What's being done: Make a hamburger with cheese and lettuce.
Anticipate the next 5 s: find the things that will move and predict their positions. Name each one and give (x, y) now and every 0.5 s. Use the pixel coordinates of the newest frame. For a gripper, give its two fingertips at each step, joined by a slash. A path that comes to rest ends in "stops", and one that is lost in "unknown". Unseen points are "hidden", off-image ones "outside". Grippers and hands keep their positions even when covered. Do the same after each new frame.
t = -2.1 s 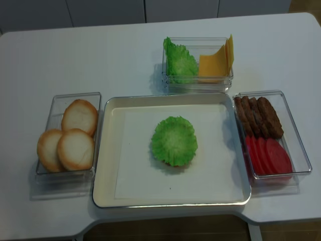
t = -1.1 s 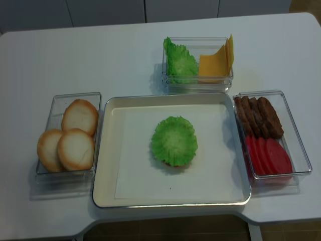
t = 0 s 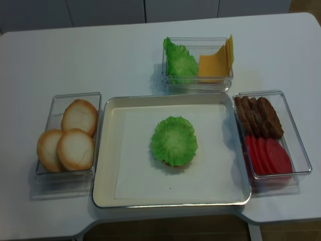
red tomato slice: (251, 156) (251, 156) (251, 156) (251, 156) (251, 156) (251, 156) (251, 156) (252, 156) (252, 156) (253, 156) (259, 150)
black robot gripper: outside outside outside (264, 124)/(286, 121) (243, 144)/(261, 140) (242, 151)/(258, 147) (243, 152)/(257, 148) (243, 153)/(255, 149) (246, 152)/(254, 149) (248, 150)/(252, 149) (254, 139)/(259, 138)

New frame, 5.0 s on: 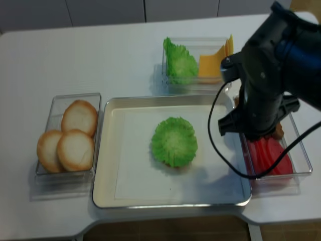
red tomato slice: (259, 151) (264, 137) (259, 110) (238, 110) (203, 119) (194, 116) (191, 124) (189, 131) (185, 134) (178, 140) (177, 141)
black robot gripper: (254, 141)/(258, 140) (262, 126)/(267, 125) (258, 99)/(263, 98) (237, 100)/(242, 99) (200, 115)/(204, 113) (189, 111)/(193, 109) (186, 119)/(190, 117) (182, 125)/(186, 123) (177, 128)/(183, 125) (170, 131)/(188, 122) (175, 138)/(196, 123)

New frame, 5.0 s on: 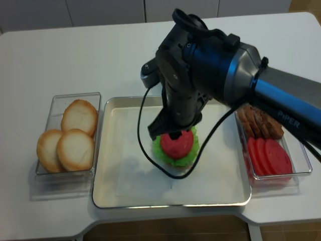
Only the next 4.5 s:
black robot gripper: (175, 139)/(196, 123) (218, 103)/(237, 97) (285, 60)/(304, 56) (314, 54)/(320, 52) outside outside outside outside outside outside

